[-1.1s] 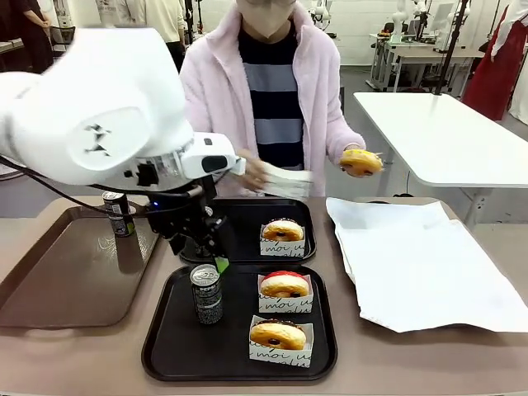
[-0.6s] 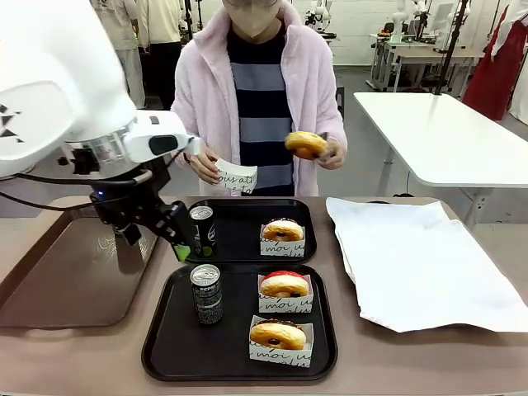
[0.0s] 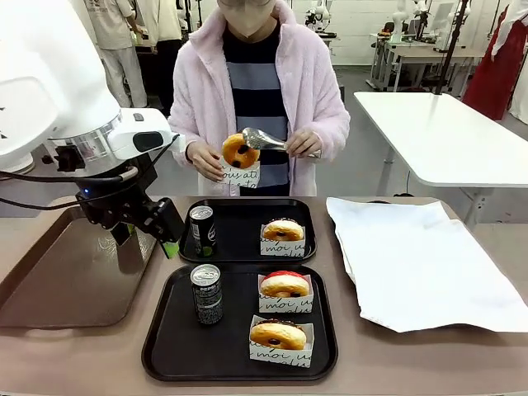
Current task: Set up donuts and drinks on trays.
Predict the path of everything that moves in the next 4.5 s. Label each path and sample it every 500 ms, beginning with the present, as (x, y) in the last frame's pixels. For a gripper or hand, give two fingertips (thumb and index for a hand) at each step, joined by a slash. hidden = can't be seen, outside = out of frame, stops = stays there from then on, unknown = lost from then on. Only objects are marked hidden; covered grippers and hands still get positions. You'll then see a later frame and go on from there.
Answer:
yellow glazed donut: (240, 151) (238, 163) (258, 186) (281, 206) stops
white paper donut holder with lettering: (239, 174) (239, 176) (260, 196) (281, 215) stops
metal tongs: (279, 144) (282, 144) (335, 149) (338, 152) (321, 156) (303, 158) (303, 154) (313, 154) (324, 156) (324, 158)
hand on the left: (220, 157)/(224, 170) (220, 161)/(224, 172) (241, 183)/(246, 193) (256, 198)/(259, 208) (215, 174)/(212, 182) (190, 165)/(190, 173) (188, 164)/(189, 172) (201, 166)/(201, 174) (214, 166)/(214, 173) (214, 166)/(214, 173)
hand on the right: (287, 144)/(290, 153) (293, 147)/(292, 156) (325, 150)/(334, 165) (325, 150)/(336, 165) (311, 156)/(320, 170) (295, 157)/(301, 171) (293, 154)/(300, 167) (302, 154)/(310, 168) (312, 156)/(320, 170) (314, 157)/(320, 171)
robot's left gripper: (172, 254)/(127, 242) (172, 254)/(127, 242) (88, 212)/(42, 213) (66, 200)/(19, 205) (73, 197)/(30, 207) (50, 151)/(41, 187) outside/(11, 174) outside outside outside

